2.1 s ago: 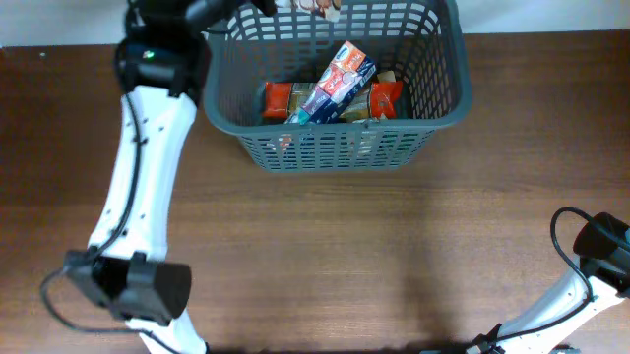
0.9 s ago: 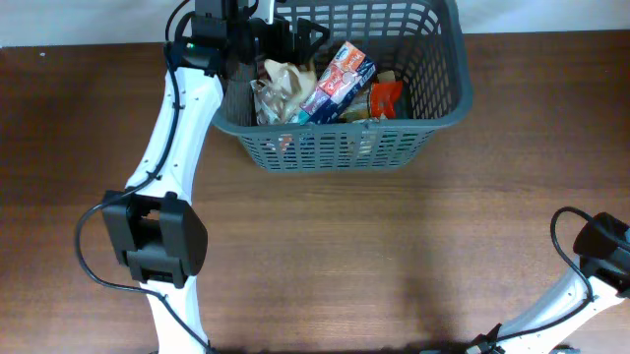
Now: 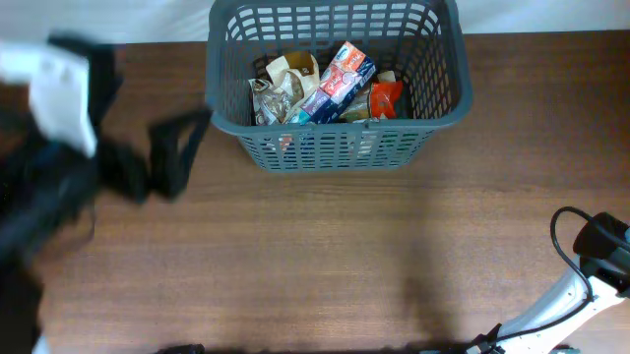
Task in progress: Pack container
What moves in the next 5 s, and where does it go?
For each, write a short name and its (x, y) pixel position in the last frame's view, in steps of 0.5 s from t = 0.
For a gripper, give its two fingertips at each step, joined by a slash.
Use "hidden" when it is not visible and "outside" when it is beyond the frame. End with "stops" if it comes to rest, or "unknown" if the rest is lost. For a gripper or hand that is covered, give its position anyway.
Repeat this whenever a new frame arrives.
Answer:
robot's left gripper: (132, 79)/(205, 107) (83, 272)/(178, 293) (151, 332)/(222, 351) (163, 290)/(231, 314) (181, 226)/(239, 251) (190, 194)/(244, 219) (186, 198)/(242, 221) (187, 199)/(242, 219) (186, 203)/(241, 220) (186, 206)/(241, 223) (189, 215)/(242, 229)

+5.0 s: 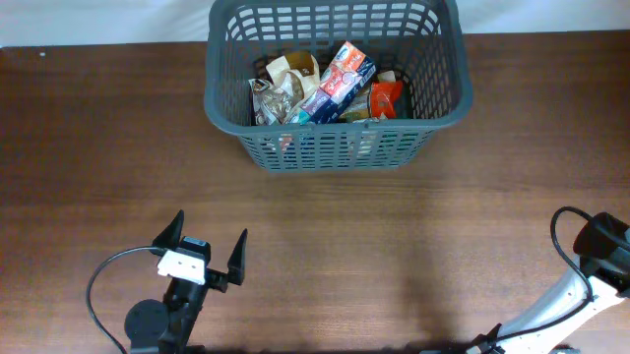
robot's left gripper: (189, 215)/(242, 229) (188, 225)/(239, 239) (160, 231)/(214, 233) stops
robot's right gripper: outside outside outside outside outside outside outside outside (574, 174)/outside (515, 183)/(582, 185) (476, 193)/(534, 189)

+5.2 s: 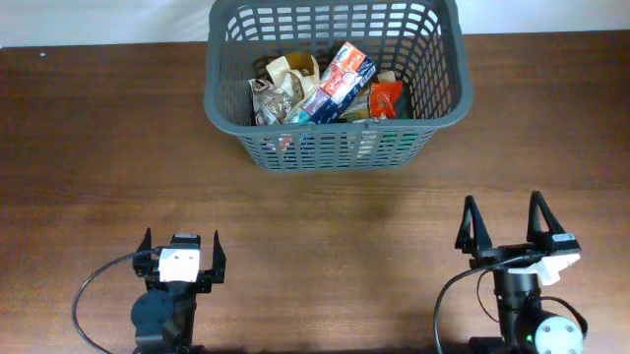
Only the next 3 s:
robot's right gripper: (473, 197)/(529, 192) (472, 198)/(528, 193) (463, 199)/(516, 196) (448, 211)/(496, 210) stops

